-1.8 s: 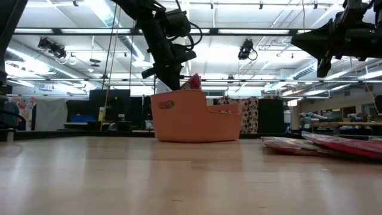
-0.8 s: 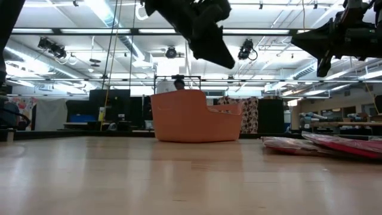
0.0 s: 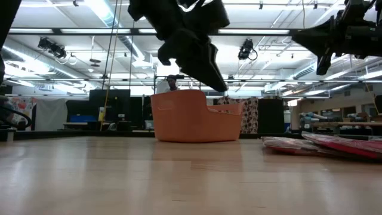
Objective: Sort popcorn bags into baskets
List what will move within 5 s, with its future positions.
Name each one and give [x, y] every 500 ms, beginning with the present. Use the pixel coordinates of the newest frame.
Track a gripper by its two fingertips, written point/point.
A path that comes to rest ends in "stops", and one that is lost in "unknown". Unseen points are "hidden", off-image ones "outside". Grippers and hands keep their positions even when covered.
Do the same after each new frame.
red popcorn bag: [348, 146] [348, 146] [348, 146] [348, 146] [348, 146] [348, 146] [349, 146] [349, 146] [351, 146] [352, 145] [336, 139]
robot's left gripper: [224, 89]/[223, 89] [210, 73]/[209, 73] [198, 77]/[196, 77] [162, 67]/[161, 67] [143, 26]/[143, 24] [133, 0]/outside [127, 13]/[126, 11] [127, 11]/[126, 8] [127, 14]/[127, 12] [127, 17]/[126, 14] [127, 18]/[126, 16]
robot's right gripper: [292, 34]/[291, 37] [296, 9]/[294, 13] [262, 27]/[260, 30] [251, 30]/[250, 33] [249, 59]/[247, 61] [262, 88]/[255, 91] [286, 97]/[272, 101] [333, 126]/[309, 130] [332, 134]/[307, 138] [333, 144]/[317, 147] [311, 139]/[311, 139]

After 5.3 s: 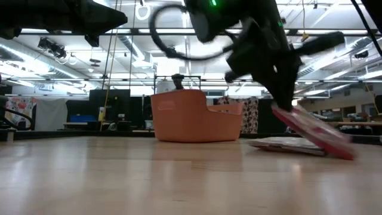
red popcorn bag: [314, 131] [249, 100] [219, 72] [208, 79] [213, 93] hidden hidden hidden hidden hidden hidden
red popcorn bag: [297, 146] [289, 143] stops
robot's left gripper: [127, 18]/[126, 16] [127, 19]/[126, 17] [127, 19]/[126, 17] [127, 22]/[126, 19] [127, 28]/[126, 26] [127, 31]/[126, 28] [127, 31]/[127, 29] [128, 30]/[128, 27] [117, 30]/[116, 28] [111, 36]/[111, 35] [101, 33]/[100, 31]
robot's right gripper: [288, 110]/[288, 110] [248, 69]/[248, 69] [223, 57]/[223, 57] [212, 63]/[212, 63] [204, 83]/[204, 83] [205, 100]/[205, 100] [216, 93]/[213, 91] [239, 103]/[234, 98] [275, 120]/[266, 113] [296, 144]/[282, 129] [295, 152]/[283, 138]

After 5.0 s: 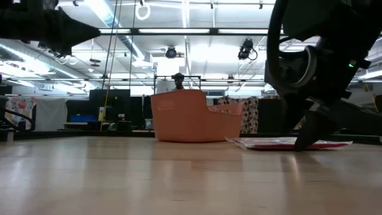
red popcorn bag: [289, 143] [290, 142] [291, 143] [292, 143] [292, 144] [292, 145] [292, 145] [293, 145] [295, 140] [291, 126] [278, 100]
robot's right gripper: [295, 152]/[283, 138] [296, 153]/[295, 152] [279, 107]/[279, 107] [268, 71]/[268, 71] [262, 91]/[259, 90] [281, 132]/[270, 125] [291, 147]/[275, 135] [293, 154]/[285, 148] [298, 144]/[298, 144] [288, 116]/[288, 116] [274, 91]/[274, 91]

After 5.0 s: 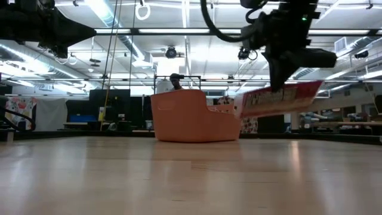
red popcorn bag: [278, 100] [242, 79] [207, 93] hidden hidden hidden hidden hidden hidden hidden hidden
red popcorn bag: hidden hidden hidden hidden hidden hidden hidden hidden [304, 142] [278, 140] [279, 138]
red popcorn bag: hidden hidden hidden hidden hidden hidden hidden [376, 145] [263, 145] [245, 145] [244, 145]
robot's right gripper: [274, 91]/[274, 91] [239, 71]/[239, 71] [209, 85]/[209, 84] [219, 97]/[216, 93] [241, 95]/[238, 92] [326, 102]/[320, 103] outside outside [270, 114]/[266, 112] [260, 115]/[258, 113] [249, 128]/[249, 119]

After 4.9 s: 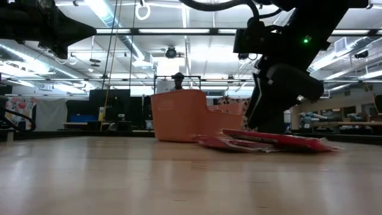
red popcorn bag: [278, 140] [281, 131] [284, 121] [286, 111] [276, 91] [262, 74] [221, 79] [205, 99] [215, 107] [214, 112] [214, 112]
robot's right gripper: [249, 126]/[248, 117] [265, 144]/[263, 136] [275, 140]/[275, 140] [271, 92]/[271, 92] [269, 70]/[269, 70] [256, 54]/[256, 54] [216, 63]/[216, 63] [201, 84]/[201, 84] [208, 97]/[207, 95] [216, 96]/[215, 92] [219, 96]/[218, 95]

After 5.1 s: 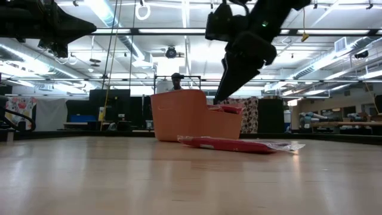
red popcorn bag: [238, 145] [238, 145] [238, 145] [236, 143] [255, 123] [242, 81] [214, 93] [209, 98] [203, 104] stops
robot's right gripper: [218, 100]/[218, 99] [219, 102]/[219, 101] [214, 138]/[215, 129] [229, 152]/[230, 147] [246, 118]/[246, 118] [241, 72]/[241, 72] [210, 90]/[210, 90] [215, 100]/[213, 96] [222, 102]/[220, 99] [230, 114]/[229, 112] [229, 105]/[229, 104]

